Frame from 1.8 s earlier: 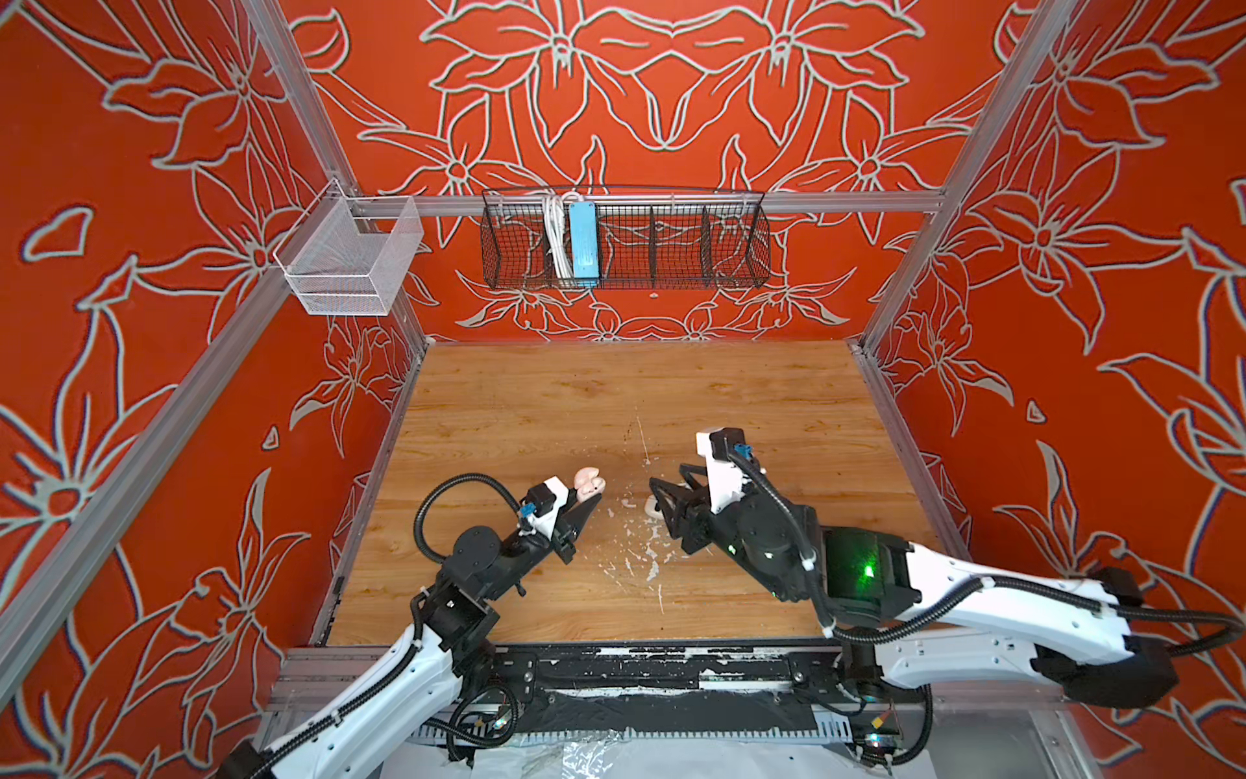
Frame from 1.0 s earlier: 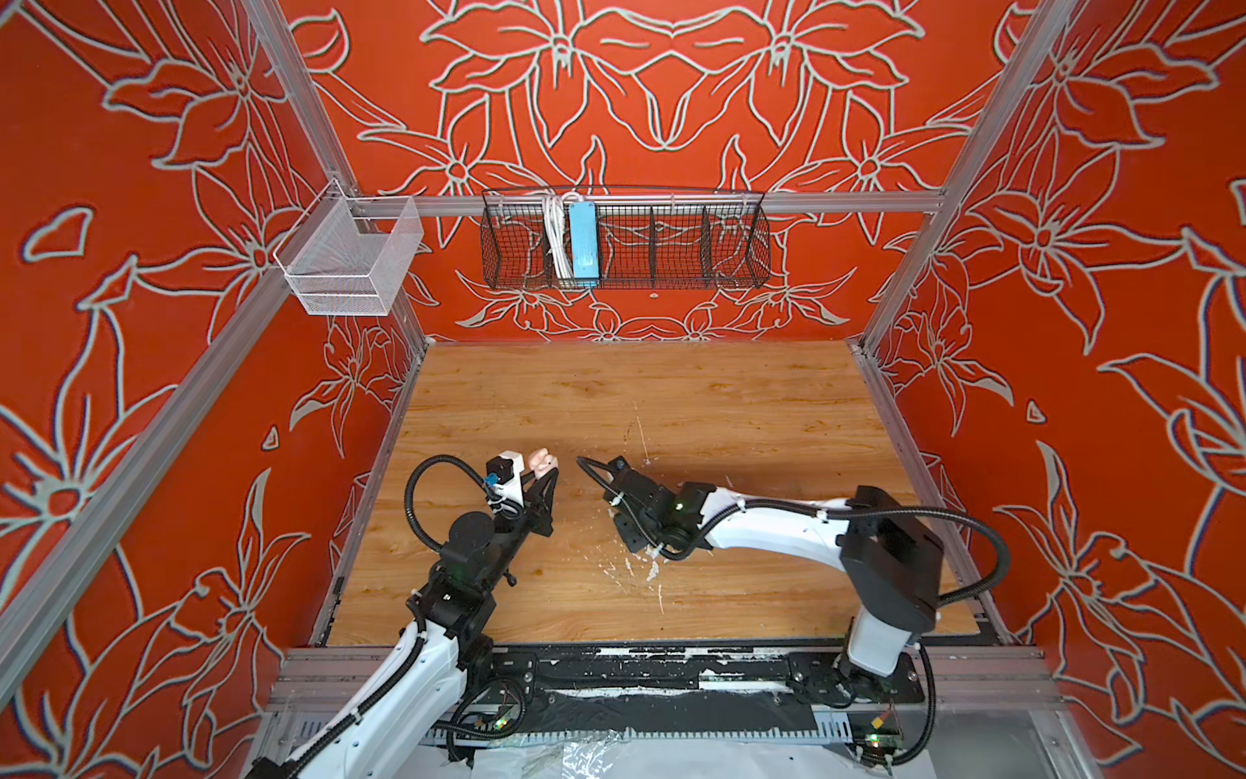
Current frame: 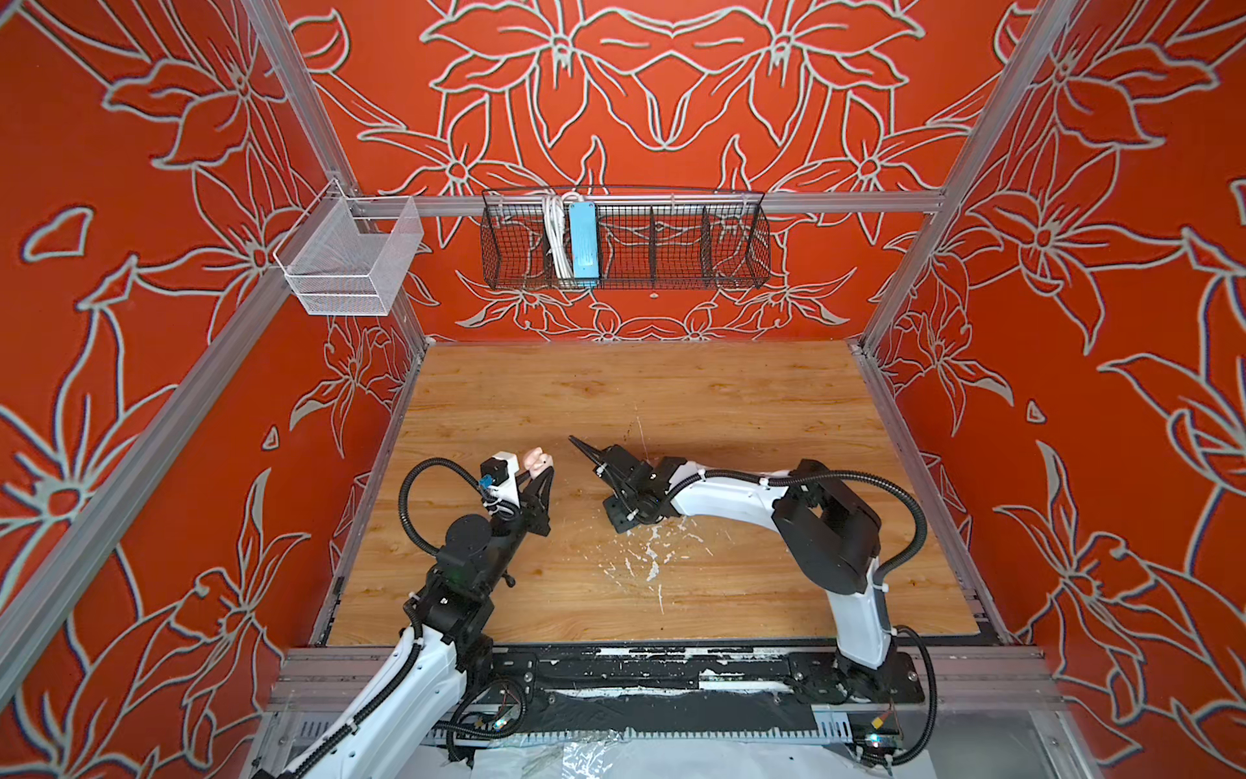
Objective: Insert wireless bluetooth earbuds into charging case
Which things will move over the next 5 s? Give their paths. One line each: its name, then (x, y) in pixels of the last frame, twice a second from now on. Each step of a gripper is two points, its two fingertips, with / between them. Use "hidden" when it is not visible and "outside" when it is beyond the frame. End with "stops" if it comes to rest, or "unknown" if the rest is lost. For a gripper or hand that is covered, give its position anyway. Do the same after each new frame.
pink charging case: (537, 462) (534, 462) (531, 464) (533, 464) (533, 464) (533, 464) (533, 464) (551, 467) (584, 475) (611, 490) (619, 502)
pink earbud: hidden hidden hidden hidden hidden hidden hidden hidden (637, 485) (632, 486) (618, 505)
robot's left gripper: (539, 466)/(548, 468) (539, 467)/(548, 469) (535, 470)/(543, 471) (537, 469)/(546, 471) (537, 469)/(546, 470) (537, 469)/(546, 470) (537, 469)/(546, 471) (553, 472)/(561, 474) (587, 479)/(594, 485) (614, 498)/(618, 508) (625, 510)/(628, 520)
robot's right gripper: (609, 514)/(624, 507) (615, 512)/(631, 506) (604, 501)/(621, 495) (611, 502)/(623, 497) (612, 501)/(620, 497) (611, 502)/(622, 498) (614, 505)/(621, 503) (625, 489)/(631, 487) (636, 484)/(641, 481) (638, 488)/(639, 482) (624, 510)/(626, 502)

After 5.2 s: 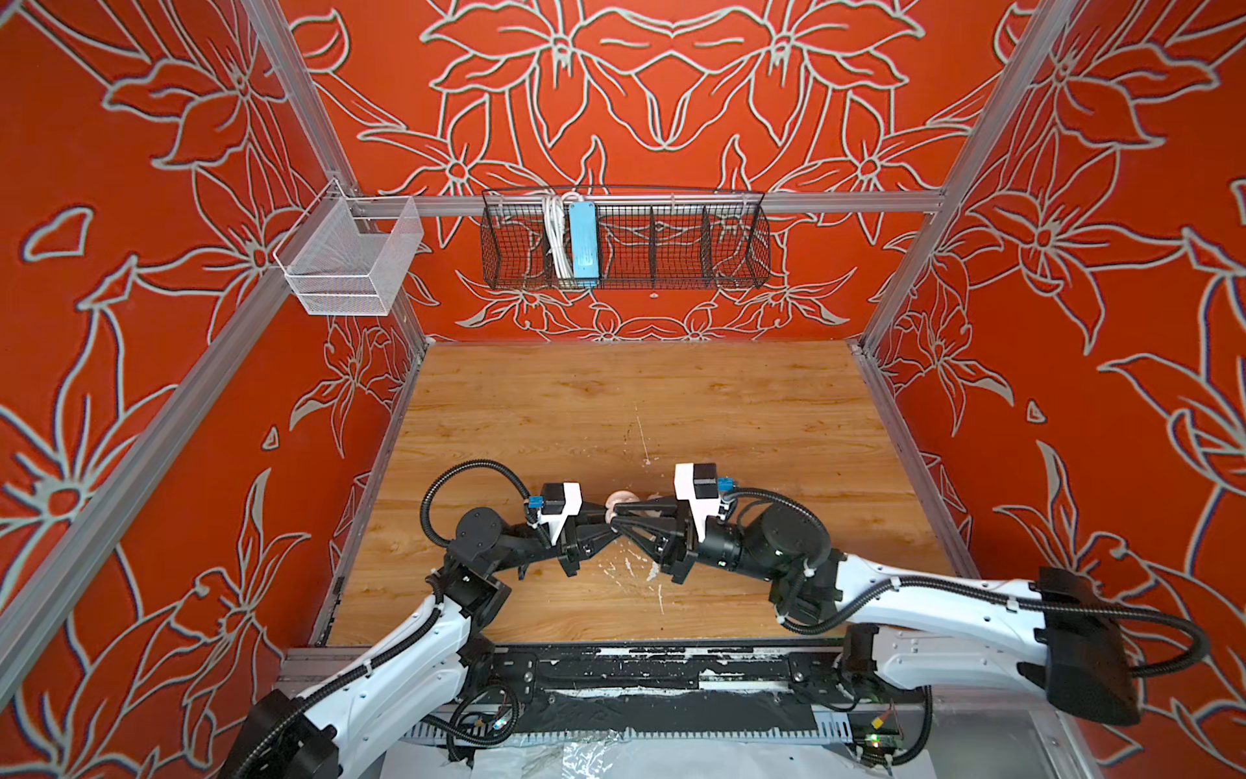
robot's right gripper: (616, 516)/(617, 508) (619, 500)/(622, 493) (615, 501)/(618, 494) (613, 498)/(616, 491) (617, 497)/(620, 491) (615, 499)/(617, 493) (611, 500)/(614, 494) (607, 500)/(613, 490) (622, 495)/(636, 476) (626, 528)/(646, 501) (622, 522)/(642, 501)

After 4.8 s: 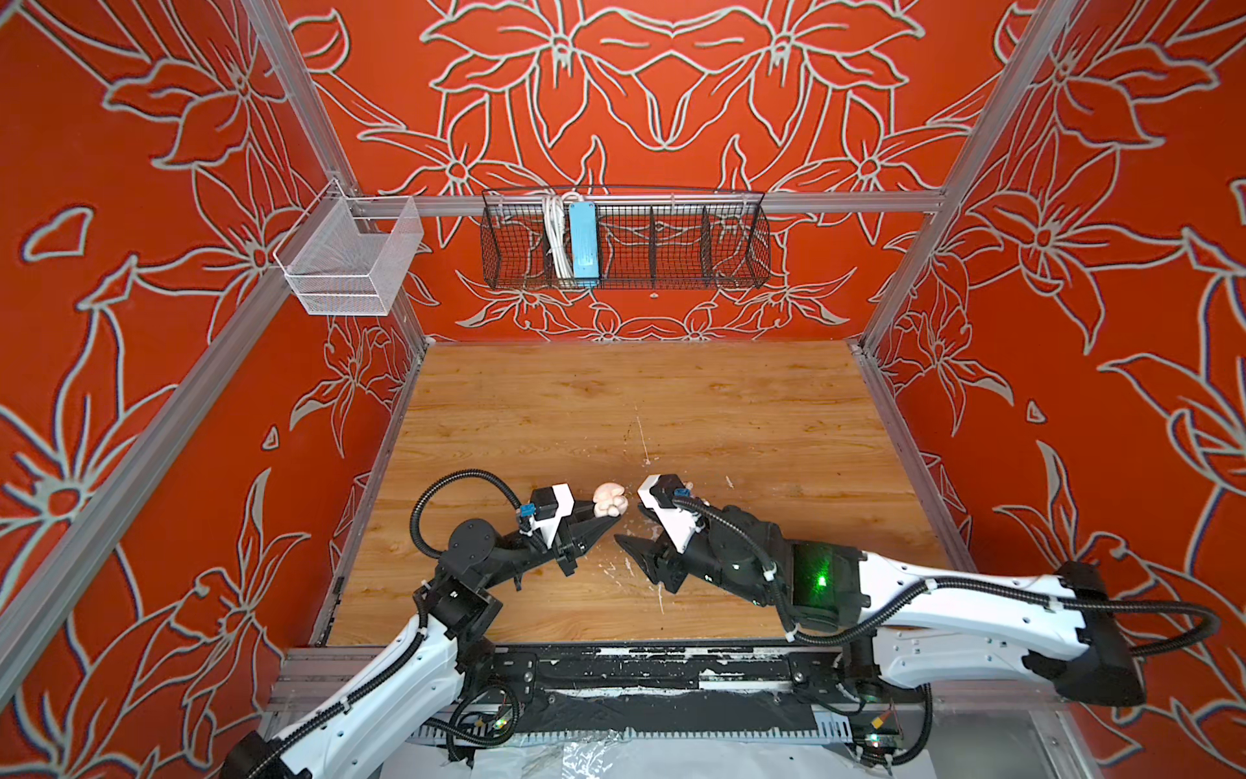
pink charging case: (609, 501) (609, 501) (609, 500) (609, 499) (609, 500) (609, 501) (614, 506) (635, 515) (646, 521) (653, 528) (654, 534)
pink earbud: (619, 502) (619, 502) (619, 502) (619, 501) (619, 502) (619, 502) hidden (643, 521) (654, 527) (661, 534) hidden
robot's left gripper: (613, 502)/(617, 513) (613, 503)/(617, 513) (613, 503)/(617, 513) (613, 503)/(617, 513) (613, 504)/(617, 515) (613, 505)/(618, 515) (617, 507)/(621, 518) (637, 519)/(640, 531) (648, 526)/(650, 537) (654, 533)/(654, 545) (656, 532)/(657, 544)
robot's right gripper: (615, 533)/(636, 507) (625, 515)/(645, 496) (611, 510)/(630, 492) (604, 504)/(623, 486) (603, 505)/(626, 485) (610, 503)/(635, 480) (638, 481)/(659, 465) (699, 472)/(721, 462) (662, 498)/(680, 485) (652, 504)/(668, 489) (651, 517)/(664, 498)

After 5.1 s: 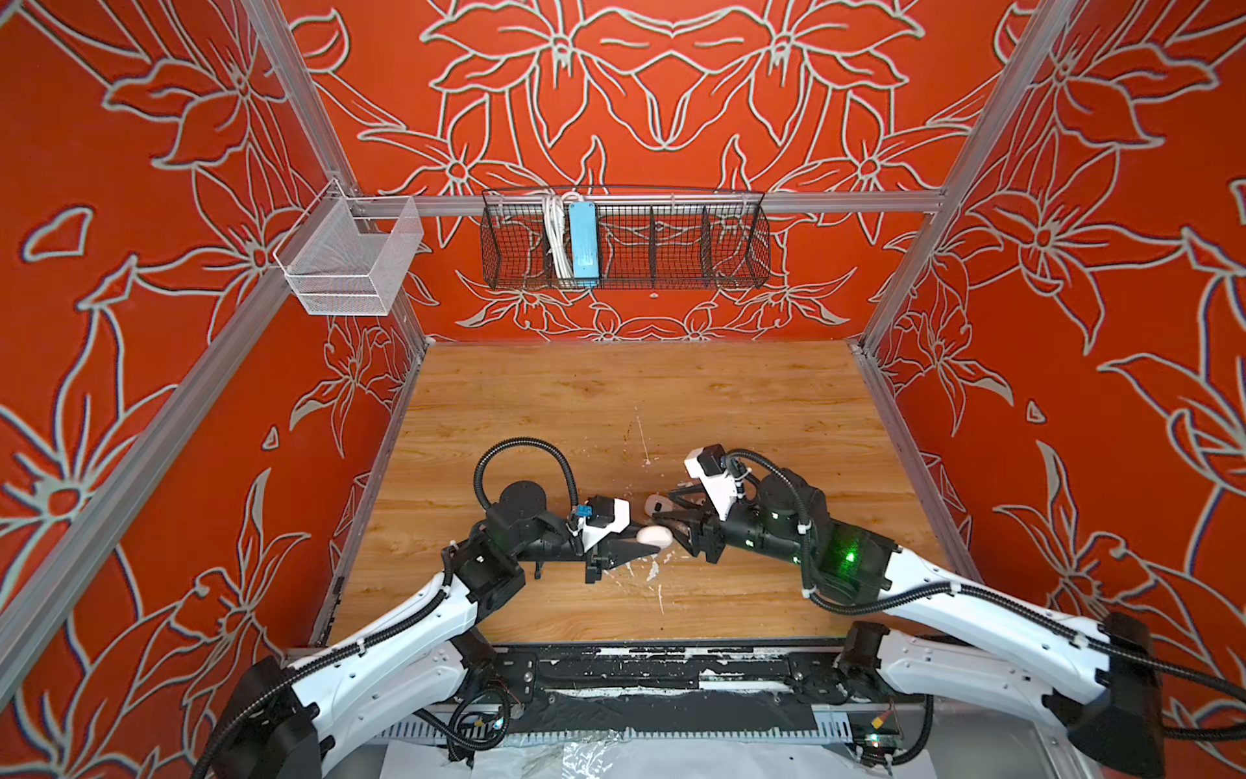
pink charging case: (654, 536) (652, 528) (648, 512) (646, 510) (644, 506) (642, 508) (633, 497) (611, 471) (602, 477) stops
robot's left gripper: (656, 532)/(657, 544) (653, 524)/(655, 536) (649, 514)/(653, 524) (646, 510)/(649, 520) (645, 508)/(649, 518) (644, 511)/(648, 521) (638, 496)/(642, 505) (613, 468)/(619, 470) (603, 485)/(609, 483) (595, 486)/(604, 481) (548, 474)/(585, 461)
robot's right gripper: (652, 517)/(665, 498) (655, 509)/(670, 491) (648, 514)/(663, 496) (645, 521)/(657, 502) (650, 503)/(658, 494) (635, 512)/(639, 504) (652, 530)/(659, 514) (700, 497)/(720, 484) stops

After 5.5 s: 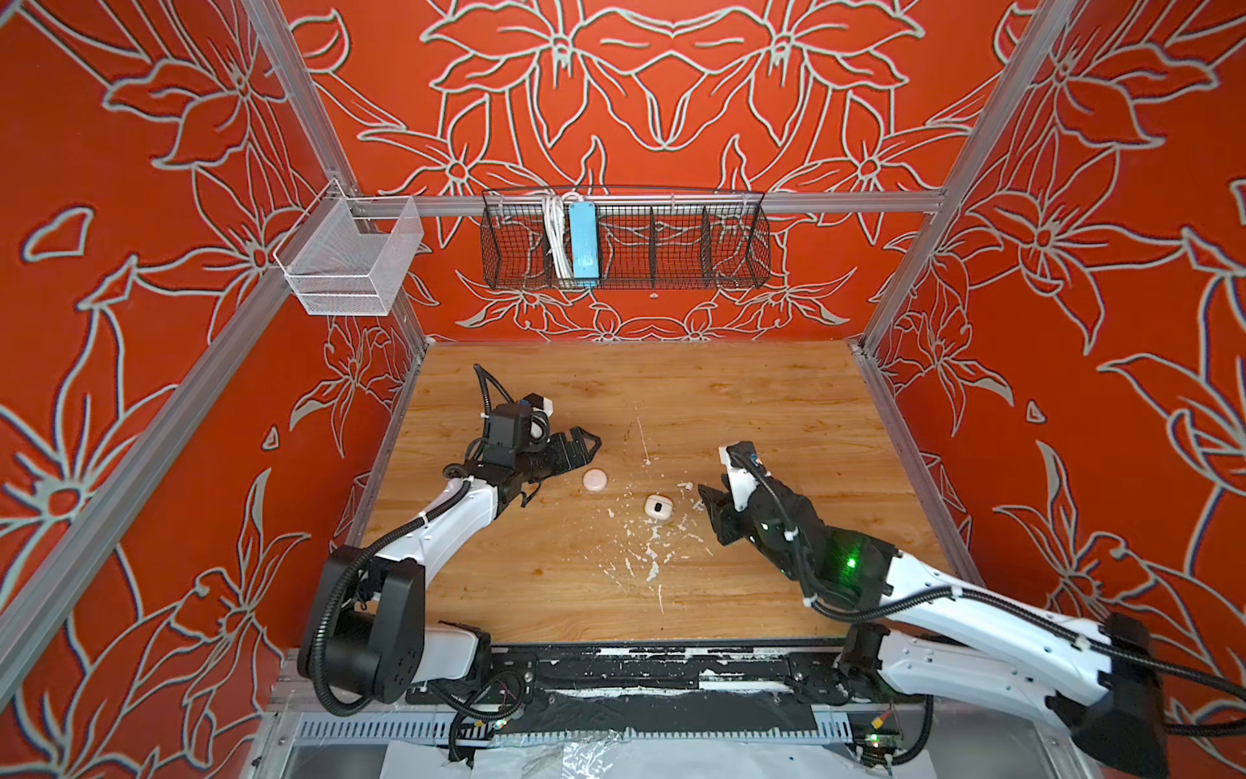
robot's left gripper: (564, 455)/(597, 442) (605, 454)/(626, 449) (628, 492)/(644, 483) (637, 498)/(650, 489) (640, 501)/(651, 493) (641, 501)/(652, 494) (646, 505)/(656, 499) (644, 504)/(664, 494) (633, 505)/(654, 495) (640, 505)/(659, 495) (645, 505)/(659, 497)
robot's right gripper: (698, 486)/(719, 478) (683, 503)/(695, 501) (679, 518)/(685, 518) (682, 525)/(688, 525) (670, 515)/(676, 516) (668, 509)/(673, 510) (666, 507)/(670, 508) (668, 504)/(670, 504) (683, 509)/(686, 510) (676, 505)/(680, 506) (665, 499)/(668, 500)

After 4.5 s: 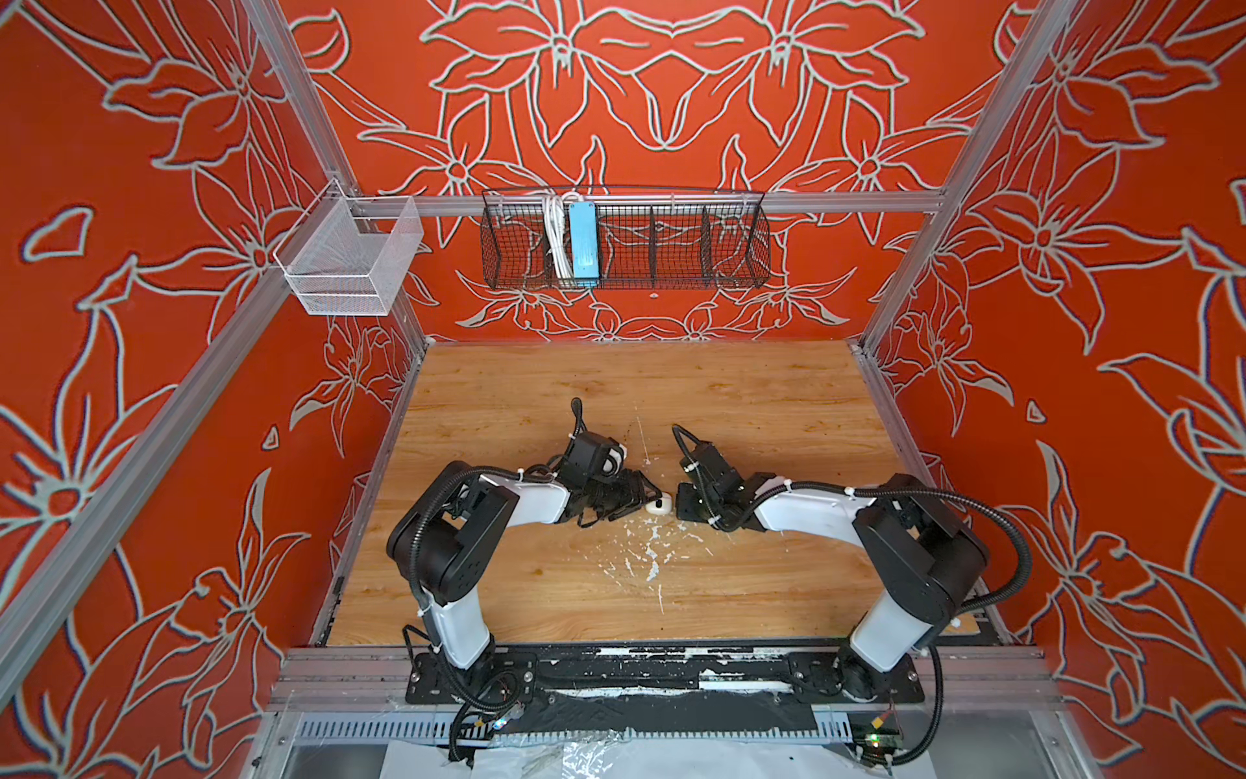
white charging case: (660, 504) (656, 504) (656, 497) (658, 487) (669, 472) (661, 510) (658, 524) (659, 529) (656, 532) (650, 532) (660, 526)
robot's left gripper: (640, 505)/(659, 495) (645, 505)/(659, 497) (650, 504)/(661, 498) (654, 506)/(660, 503) (672, 469)/(676, 474) (666, 518)/(668, 529) (661, 519)/(663, 531) (666, 530)/(667, 542) (663, 534)/(664, 545) (664, 524)/(667, 548) (667, 517)/(670, 545)
robot's right gripper: (676, 505)/(680, 506) (665, 499)/(668, 500) (659, 498)/(662, 499) (660, 498)/(662, 499) (699, 485)/(713, 484) (705, 508)/(714, 494) (676, 535)/(677, 517) (671, 537)/(671, 527) (662, 540)/(662, 529) (659, 531)/(660, 523) (671, 522)/(673, 514)

